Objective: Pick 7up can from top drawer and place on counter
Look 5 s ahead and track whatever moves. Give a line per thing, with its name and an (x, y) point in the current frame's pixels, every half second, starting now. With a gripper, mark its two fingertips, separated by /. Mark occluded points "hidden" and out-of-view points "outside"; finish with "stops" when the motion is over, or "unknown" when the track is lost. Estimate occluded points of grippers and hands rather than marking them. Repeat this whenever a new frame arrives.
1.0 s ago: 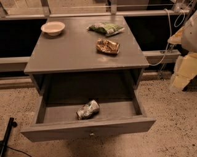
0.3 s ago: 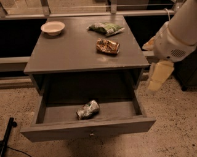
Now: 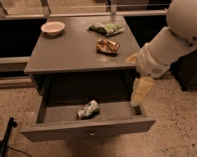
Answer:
crumpled silver 7up can: (88, 110) (88, 110) (88, 110) (88, 110) (88, 110) (88, 110) (88, 110) (88, 110) (89, 113) (84, 108) (79, 98)
robot gripper with yellow fingers: (125, 62)/(134, 105) (117, 66)/(131, 108) (103, 76)/(123, 112) (95, 86)/(114, 112) (86, 95)/(105, 113) (81, 101)/(100, 112) (83, 99)/(100, 110) (86, 103)/(99, 115) (87, 109)/(97, 118) (83, 102)/(92, 113) (79, 91)/(88, 103)

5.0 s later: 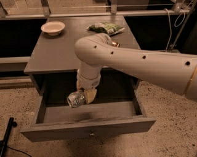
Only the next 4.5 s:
crumpled silver 7up can: (79, 98) (73, 81) (68, 69) (65, 60) (62, 51) (63, 52) (64, 53) (65, 53) stops
robot gripper with yellow fingers: (79, 91)/(88, 103) (73, 74)/(83, 85) (69, 63)/(78, 74) (66, 55)/(74, 66) (64, 47)/(69, 58) (63, 46)/(70, 60) (63, 46)/(70, 62) (62, 45)/(71, 63) (61, 44)/(71, 63) (60, 28)/(72, 47)

